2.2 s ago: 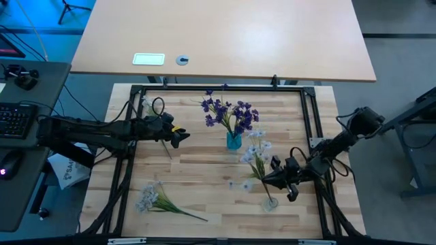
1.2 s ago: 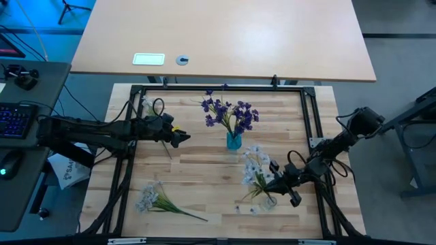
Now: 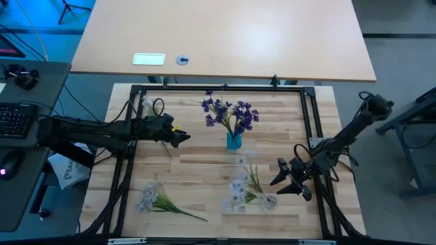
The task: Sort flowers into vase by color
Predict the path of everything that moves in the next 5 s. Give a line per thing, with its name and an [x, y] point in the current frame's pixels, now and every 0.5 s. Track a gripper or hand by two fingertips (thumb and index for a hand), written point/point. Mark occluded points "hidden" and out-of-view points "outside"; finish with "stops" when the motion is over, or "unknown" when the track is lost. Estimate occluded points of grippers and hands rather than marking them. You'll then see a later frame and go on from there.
white flower bunch: [246, 189] [248, 187] [249, 186] [249, 186] [249, 186] [249, 186] [249, 186] [250, 187] [251, 187] [256, 191] [260, 195]
robot's left gripper: [187, 134]/[190, 137] [187, 147]/[189, 149] [197, 177]/[197, 177] [236, 192]/[236, 192] [248, 198]/[248, 198] [259, 195]/[259, 195] [259, 207]/[259, 207] [267, 201]/[267, 201] [262, 208]/[262, 208] [266, 193]/[266, 193] [277, 196]/[277, 196]
robot's right gripper: [277, 193]/[271, 185] [275, 165]/[275, 165] [277, 137]/[277, 137] [280, 131]/[280, 131] [289, 128]/[289, 128] stops

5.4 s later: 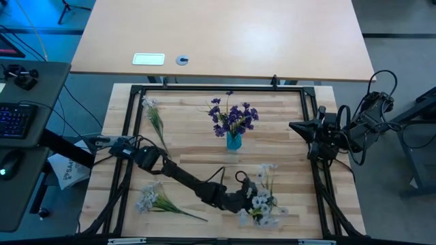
white flower bunch: [155, 123] [155, 123] [155, 123] [155, 123] [155, 123] [155, 123] [158, 124] [171, 123] [183, 137] [202, 155] [215, 152]
robot's left gripper: [274, 198]/[274, 198] [256, 184]/[256, 184] [215, 167]/[215, 167] [170, 149]/[170, 149] [156, 139]/[163, 139] [154, 136]/[162, 134] [157, 138]/[163, 136] [167, 139]/[167, 139] [187, 162]/[187, 162] [198, 188]/[198, 188] [218, 175]/[218, 175]
robot's right gripper: [289, 125]/[289, 125] [289, 125]/[289, 125] [288, 128]/[288, 128] [289, 123]/[289, 123] [291, 108]/[291, 108] [288, 109]/[288, 109] [285, 115]/[285, 115] [285, 115]/[285, 115] [284, 118]/[284, 118] [279, 133]/[279, 133] [290, 171]/[290, 171]

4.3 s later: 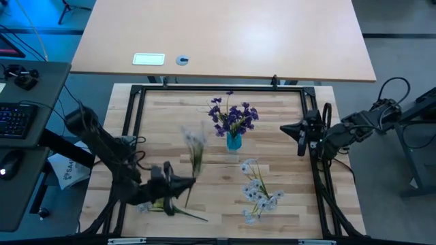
white flower bunch: [260, 193] [260, 193] [260, 193] [260, 193] [260, 193] [260, 193] [260, 193] [261, 193] [262, 192] [266, 191] [272, 187]
white flower bunch: [194, 156] [215, 153] [203, 151] [193, 148] [184, 152] [216, 173] [234, 180] [237, 179] [245, 183] [255, 176] [267, 171]
robot's left gripper: [195, 181]/[195, 181] [209, 180]/[209, 180] [207, 178]/[207, 178] [197, 172]/[197, 172] [185, 174]/[185, 174] [211, 195]/[211, 195] [230, 199]/[230, 199] [240, 201]/[240, 201] [247, 194]/[247, 194] [261, 191]/[261, 191] [274, 188]/[274, 188]
robot's right gripper: [280, 128]/[280, 128] [282, 158]/[282, 158] [295, 196]/[295, 196] [276, 193]/[276, 193] [279, 180]/[279, 180] [280, 174]/[280, 174] [281, 177]/[281, 177] [278, 186]/[278, 186] [274, 192]/[274, 192] [284, 171]/[284, 171] [286, 168]/[286, 168]

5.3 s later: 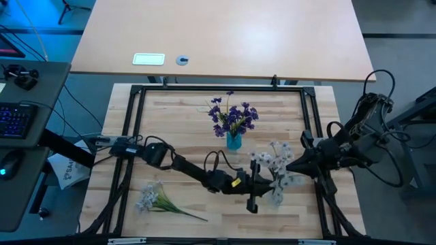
white flower bunch: [279, 181] [278, 180] [278, 181] [280, 180] [282, 177] [284, 176] [288, 175] [292, 178] [290, 179] stops
white flower bunch: [274, 167] [271, 167] [271, 174] [278, 179] [282, 179] [283, 176] [288, 177] [294, 184] [291, 200] [288, 215] [287, 218]
robot's left gripper: [278, 185]/[278, 185] [278, 184]/[278, 184] [277, 186]/[277, 186] [287, 195]/[287, 195] [285, 184]/[285, 184] [289, 185]/[289, 185] [289, 188]/[289, 188] [289, 192]/[289, 193] [286, 202]/[286, 211] [280, 199]/[280, 212] [238, 185]/[238, 197]

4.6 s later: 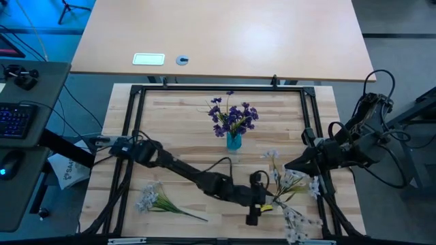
white flower bunch: [163, 203] [163, 203] [163, 203] [163, 203] [166, 204] [169, 205] [174, 202] [190, 184] [207, 183] [215, 186] [215, 182]
robot's left gripper: [274, 196]/[274, 209] [228, 183]/[228, 195] [192, 190]/[195, 201] [168, 210]/[164, 221] [177, 205]/[173, 215] [175, 206]/[174, 212] [188, 198]/[188, 198] [204, 159]/[204, 159] [220, 148]/[220, 148] [229, 158]/[229, 158] [230, 154]/[230, 154]
robot's right gripper: [286, 166]/[286, 166] [286, 166]/[286, 166] [286, 165]/[286, 165] [285, 165]/[285, 165] [285, 165]/[285, 165] [285, 165]/[285, 165] [291, 160]/[291, 160] [266, 135]/[267, 131] [236, 147]/[235, 140] [229, 145]/[228, 140] [228, 142]/[228, 141]

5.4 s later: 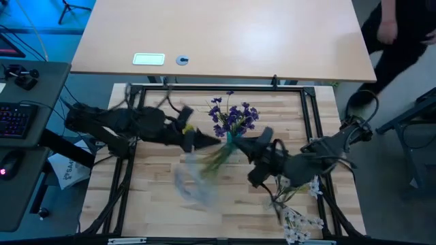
white flower bunch: [288, 180] [288, 180] [288, 180] [288, 180] [288, 180] [288, 180] [286, 179] [286, 178] [283, 180] [279, 180] [278, 180]
white flower bunch: [287, 218] [287, 218] [287, 218] [287, 219] [284, 220] [280, 222] [275, 220] [275, 218] [270, 211] [262, 202] [258, 199]
white flower bunch: [206, 172] [257, 145] [298, 133] [307, 157] [300, 176] [286, 199] [278, 184] [275, 185] [270, 186] [267, 187] [265, 186]
hand on the left: [396, 38]/[391, 44] [416, 98]/[410, 104] [431, 142]/[424, 149] outside outside outside outside outside outside outside outside
robot's left gripper: [222, 141]/[222, 141] [193, 121]/[195, 123] [210, 163]/[211, 165] [213, 169]/[213, 169] [213, 173]/[213, 173] [213, 175]/[213, 175] [213, 170]/[213, 170] [212, 167]/[212, 167] [212, 166]/[212, 166] [213, 165]/[213, 165] [214, 160]/[214, 160]
robot's right gripper: [234, 140]/[234, 140] [275, 125]/[275, 125] [303, 141]/[303, 141] [304, 161]/[304, 161] [295, 183]/[295, 183] [282, 200]/[282, 200] [275, 194]/[275, 194] [273, 193]/[273, 193] [272, 192]/[272, 192] [267, 192]/[267, 192] [265, 189]/[265, 189]

